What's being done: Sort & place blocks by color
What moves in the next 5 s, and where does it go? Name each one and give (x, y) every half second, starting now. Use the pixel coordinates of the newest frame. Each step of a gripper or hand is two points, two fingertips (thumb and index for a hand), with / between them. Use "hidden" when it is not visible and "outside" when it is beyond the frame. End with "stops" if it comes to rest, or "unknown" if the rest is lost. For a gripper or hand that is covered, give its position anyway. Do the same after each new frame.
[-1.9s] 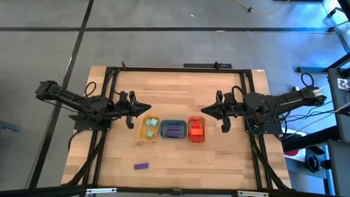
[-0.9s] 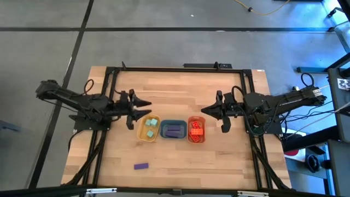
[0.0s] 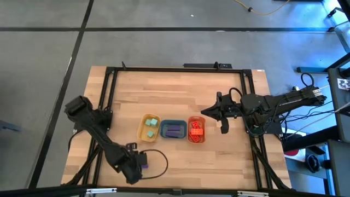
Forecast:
purple rectangular block: (141, 166) (141, 166) (141, 166) (141, 166) hidden hidden hidden hidden (166, 106) (166, 110) (168, 111)
robot's left gripper: (138, 160)/(138, 167) (141, 161)/(141, 168) (142, 164)/(142, 171) (140, 160)/(141, 167) (142, 157)/(141, 164) (141, 159)/(141, 163) (140, 159)/(139, 162) (157, 115)/(157, 119) (168, 106)/(168, 109) (168, 109)/(168, 112) (168, 109)/(168, 113)

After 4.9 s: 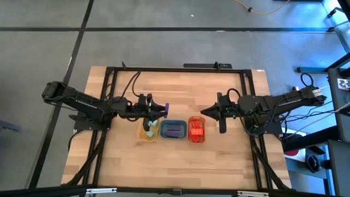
purple rectangular block: (166, 110) (173, 116) (173, 128) (172, 130) stops
robot's left gripper: (168, 109)/(168, 113) (174, 116)/(174, 120) (174, 128)/(174, 132) (173, 129)/(173, 132) (173, 128)/(172, 133) (173, 126)/(173, 133) (176, 122)/(176, 130) (173, 111)/(173, 118) (156, 103)/(156, 106) (144, 100)/(144, 100) (143, 100)/(143, 100)

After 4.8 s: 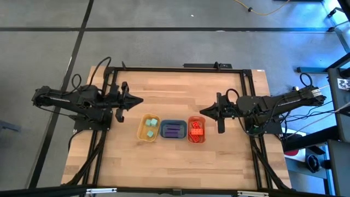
teal container: hidden hidden hidden hidden hidden hidden hidden (58, 106) (72, 78) hidden hidden
human hand: outside outside outside outside outside outside outside (47, 95)/(46, 101) (66, 62)/(63, 68) outside outside
robot's left gripper: (143, 100)/(143, 100) (143, 100)/(143, 100) (143, 100)/(143, 100) (137, 98)/(137, 98) (129, 96)/(129, 96) (125, 99)/(125, 99) (130, 106)/(130, 106) (135, 110)/(135, 110) (138, 117)/(138, 117) stops
robot's right gripper: (200, 112)/(200, 112) (200, 111)/(200, 111) (202, 107)/(202, 107) (202, 104)/(202, 104) (201, 99)/(201, 99) (201, 94)/(201, 94) (201, 92)/(201, 92) (201, 94)/(201, 94) (201, 95)/(201, 95) (202, 95)/(202, 95) (214, 94)/(214, 94)

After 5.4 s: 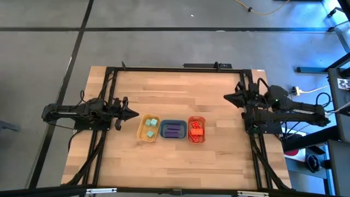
robot's right gripper: (224, 96)/(224, 96) (220, 103)/(220, 103) (223, 104)/(223, 104) (219, 111)/(219, 111) stops

